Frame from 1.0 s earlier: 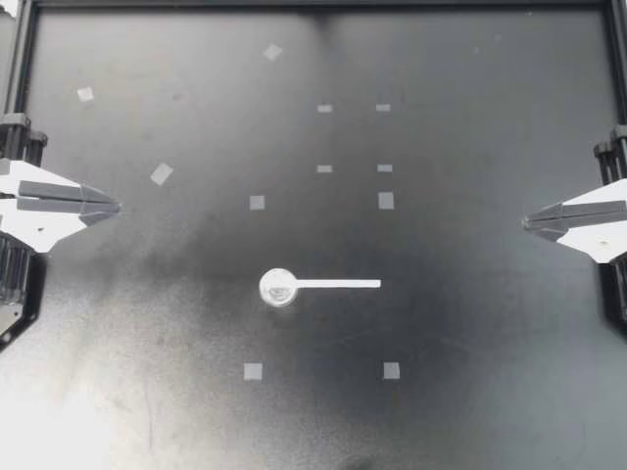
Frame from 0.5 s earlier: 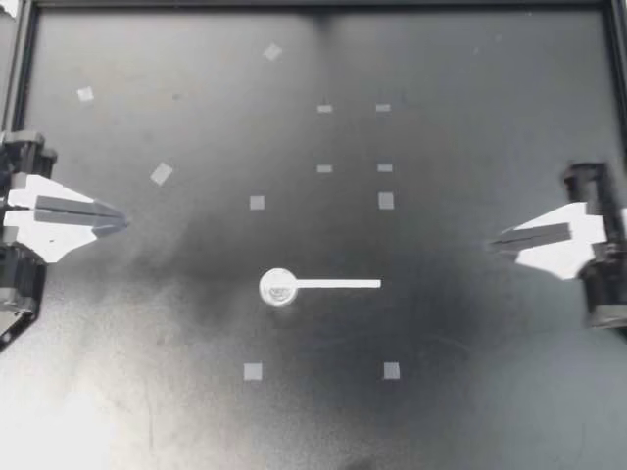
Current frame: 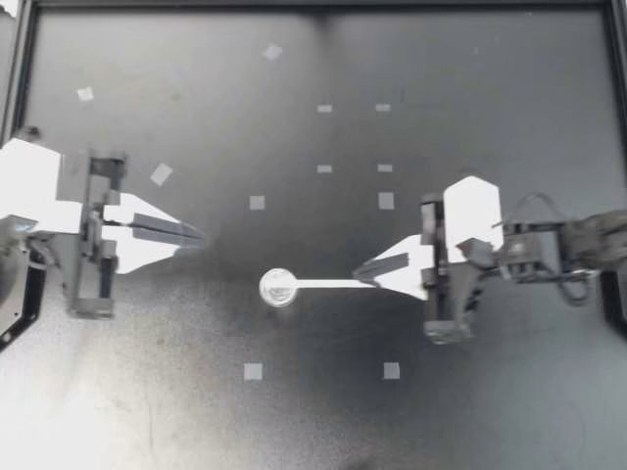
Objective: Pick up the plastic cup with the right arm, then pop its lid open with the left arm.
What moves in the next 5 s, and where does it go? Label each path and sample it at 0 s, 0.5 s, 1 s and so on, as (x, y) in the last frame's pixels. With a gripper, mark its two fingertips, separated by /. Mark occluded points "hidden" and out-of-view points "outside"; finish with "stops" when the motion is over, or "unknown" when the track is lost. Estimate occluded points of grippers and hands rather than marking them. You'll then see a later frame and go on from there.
translucent plastic cup: (278, 288) (278, 288) (278, 288) (279, 292) (277, 300) (273, 305) (280, 301) (303, 282) (325, 262) (313, 262) (318, 257)
clear plastic lid: (278, 287) (278, 287) (278, 287) (275, 290) (267, 296) (262, 302) (272, 297) (297, 278) (322, 259) (310, 259) (273, 280)
robot's left gripper: (192, 238)/(192, 238) (236, 262)/(236, 262) (262, 279)/(262, 279) (258, 285)/(258, 285) (258, 286)/(258, 286) (258, 286)/(258, 286) (257, 292)/(257, 292) (254, 257)/(254, 267) (255, 230)/(245, 249) (280, 251)/(271, 264) (269, 245)/(253, 259)
robot's right gripper: (362, 272)/(362, 271) (333, 303)/(335, 263) (313, 313)/(317, 266) (303, 315)/(308, 268) (293, 317)/(298, 271) (283, 328)/(287, 283) (281, 320)/(283, 293) (316, 304)/(316, 282) (336, 278)/(334, 252) (318, 277)/(317, 252) (326, 280)/(325, 257)

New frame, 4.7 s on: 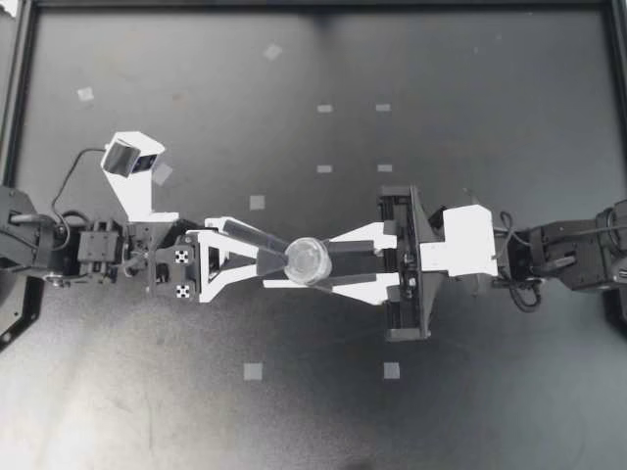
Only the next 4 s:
translucent plastic cup: (309, 262) (324, 253) (334, 248) (336, 251) (336, 253) stops
clear plastic lid: (306, 259) (251, 293) (218, 313) stops
robot's left gripper: (282, 251)/(272, 264) (259, 243)/(244, 266) (271, 238)/(267, 291) stops
robot's right gripper: (316, 276)/(315, 250) (334, 279)/(333, 256) (342, 267)/(341, 244) (342, 271)/(341, 248) (342, 273)/(341, 250) stops

